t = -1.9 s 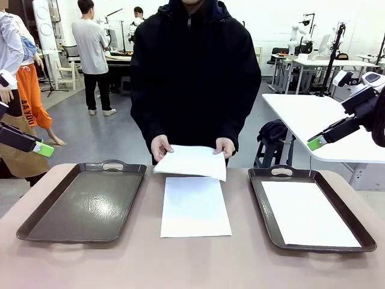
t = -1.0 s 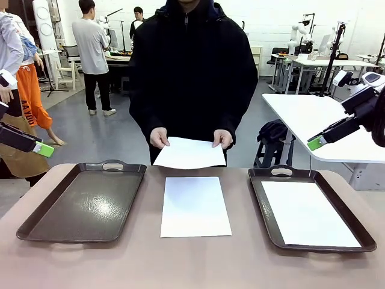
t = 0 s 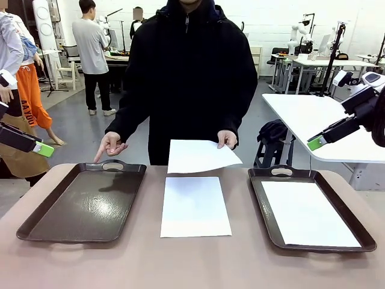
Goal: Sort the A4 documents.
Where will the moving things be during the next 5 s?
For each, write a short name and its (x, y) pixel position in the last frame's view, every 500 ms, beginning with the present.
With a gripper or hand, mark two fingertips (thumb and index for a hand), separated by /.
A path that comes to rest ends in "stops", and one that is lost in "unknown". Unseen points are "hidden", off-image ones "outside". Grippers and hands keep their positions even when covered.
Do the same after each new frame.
white A4 sheet: (200, 157) (207, 152) (211, 151) (209, 151) (207, 150) (206, 150) (205, 150) (203, 150) (202, 151) (202, 151) (202, 148)
hand on the left: (112, 152)/(95, 162) (120, 149)/(103, 160) (126, 147)/(110, 158) (128, 148)/(111, 158) (127, 148)/(111, 158) (127, 149)/(110, 159) (126, 149)/(110, 159) (125, 150)/(109, 160) (123, 151)/(107, 162) (123, 152)/(109, 165) (123, 154)/(109, 164)
hand on the right: (218, 148)/(227, 149) (226, 145)/(235, 148) (230, 144)/(238, 146) (229, 144)/(238, 147) (228, 144)/(237, 146) (227, 144)/(235, 146) (225, 144)/(234, 147) stops
robot's left gripper: (51, 153)/(41, 144) (51, 153)/(41, 144) (51, 153)/(41, 145) (81, 155)/(71, 153) (127, 136)/(119, 145) (156, 136)/(147, 148) (174, 138)/(165, 153) (183, 137)/(175, 153) (191, 138)/(183, 156) (193, 140)/(189, 151) (191, 146)/(191, 148)

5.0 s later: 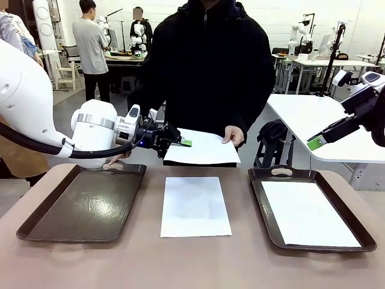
white A4 sheet: (202, 148) (201, 147) (195, 159) (189, 159) (189, 161) (188, 161) (178, 160) (140, 167) (111, 175) (107, 182) (103, 188)
hand on the right: (223, 143)/(232, 146) (223, 141)/(232, 145) (232, 148)/(231, 148) (233, 162)/(237, 163) (236, 165)/(242, 167) stops
robot's left gripper: (191, 146)/(191, 148) (191, 147)/(191, 148) (190, 148)/(190, 148) (190, 148)/(190, 148) (190, 148)/(190, 148) (190, 148)/(190, 148) (184, 149)/(184, 149) (134, 150)/(134, 150) (117, 162)/(117, 162) (109, 170)/(108, 170) (102, 180)/(102, 180)

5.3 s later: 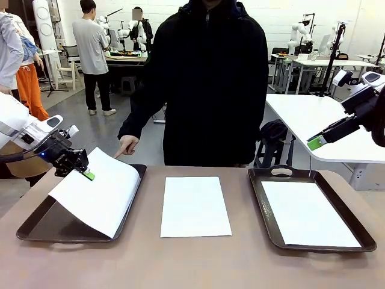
white A4 sheet: (100, 191) (97, 198) (94, 203) (92, 201) (91, 202) stops
hand on the left: (129, 152)/(114, 158) (129, 152)/(113, 158) (129, 152)/(112, 159) (129, 152)/(115, 157) (142, 155)/(138, 156) (161, 162)/(157, 164) stops
robot's left gripper: (93, 179)/(93, 179) (88, 190)/(88, 190) (85, 195)/(84, 195) (88, 190)/(80, 194) (87, 185)/(65, 195) (84, 181)/(61, 191) (84, 179)/(61, 189) (84, 180)/(61, 190) (84, 180)/(61, 190) (101, 155)/(79, 161) (101, 123)/(84, 123)

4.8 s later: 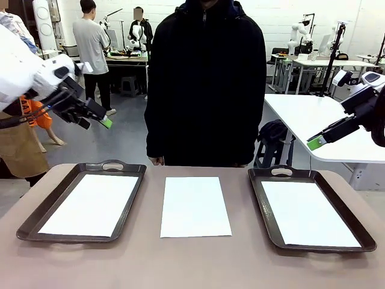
white A4 sheet: (194, 207) (194, 207) (194, 207) (194, 207) (194, 207) (194, 207) (194, 207) (194, 207) (194, 207) (194, 206) (192, 198)
hand on the left: (162, 164)/(156, 165) (162, 164)/(156, 165) (162, 164)/(156, 165) (162, 164)/(155, 165) (160, 160)/(153, 162) (164, 159)/(154, 162) (175, 179)/(164, 181) (177, 180)/(163, 184) (179, 181)/(163, 186) (176, 182)/(166, 184) (172, 176)/(165, 177)
hand on the right: (235, 165)/(241, 167) (235, 165)/(241, 167) (235, 165)/(241, 167) (235, 165)/(241, 167) (237, 162)/(242, 164) (231, 161)/(235, 166) (215, 172)/(221, 181) (212, 171)/(217, 181) (210, 170)/(215, 182) (211, 170)/(214, 182) (211, 167)/(213, 176)
robot's left gripper: (110, 127)/(90, 129) (91, 123)/(76, 119) (95, 124)/(83, 118) stops

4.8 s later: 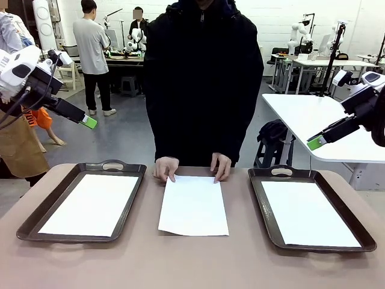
white A4 sheet: (193, 205) (190, 187) (187, 170) (185, 160) (190, 157) (189, 155) (182, 156) (182, 155) (185, 154) stops
hand on the left: (174, 181)/(167, 181) (169, 168)/(163, 169) (165, 155)/(160, 158) (163, 147)/(158, 150) (167, 146)/(162, 149) (167, 146)/(161, 149) (162, 147)/(156, 149) (162, 146)/(156, 148) (167, 143)/(161, 145) (169, 141)/(163, 144) (170, 141)/(164, 143)
hand on the right: (212, 170)/(215, 182) (211, 161)/(211, 167) (210, 152)/(207, 152) (210, 146)/(205, 142) (213, 143)/(209, 139) (229, 147)/(222, 145) (262, 160)/(274, 165) (277, 164)/(299, 173) (281, 164)/(301, 175) stops
robot's right gripper: (311, 143)/(309, 147) (311, 143)/(309, 147) (311, 143)/(309, 147) (311, 143)/(309, 147) (311, 143)/(309, 147) (311, 143)/(309, 147) (311, 143)/(309, 147) (311, 143)/(309, 147) (311, 144)/(308, 147) (283, 164)/(278, 159) (257, 175)/(248, 160)

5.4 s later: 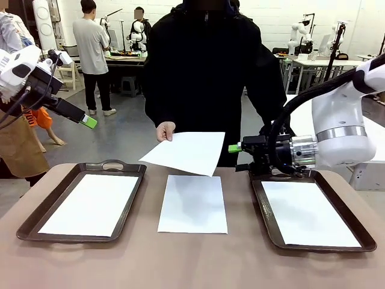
white A4 sheet: (189, 152) (190, 152) (190, 152) (191, 154) (190, 155) (188, 155) (187, 156) (190, 160) (196, 166) (200, 172) (201, 172)
hand on the left: (170, 140)/(164, 143) (171, 140)/(165, 143) (171, 140)/(164, 143) (170, 141)/(164, 144) (170, 142)/(164, 145) (169, 142)/(163, 145) (168, 141)/(162, 144) (167, 147)/(161, 149) (164, 157)/(158, 158) (161, 164)/(155, 166) (161, 164)/(155, 166)
robot's right gripper: (236, 169)/(230, 151) (218, 169)/(213, 149) (212, 161)/(210, 139) (210, 161)/(211, 138) (206, 155)/(207, 139) (206, 154)/(206, 148) (205, 156)/(205, 155) stops

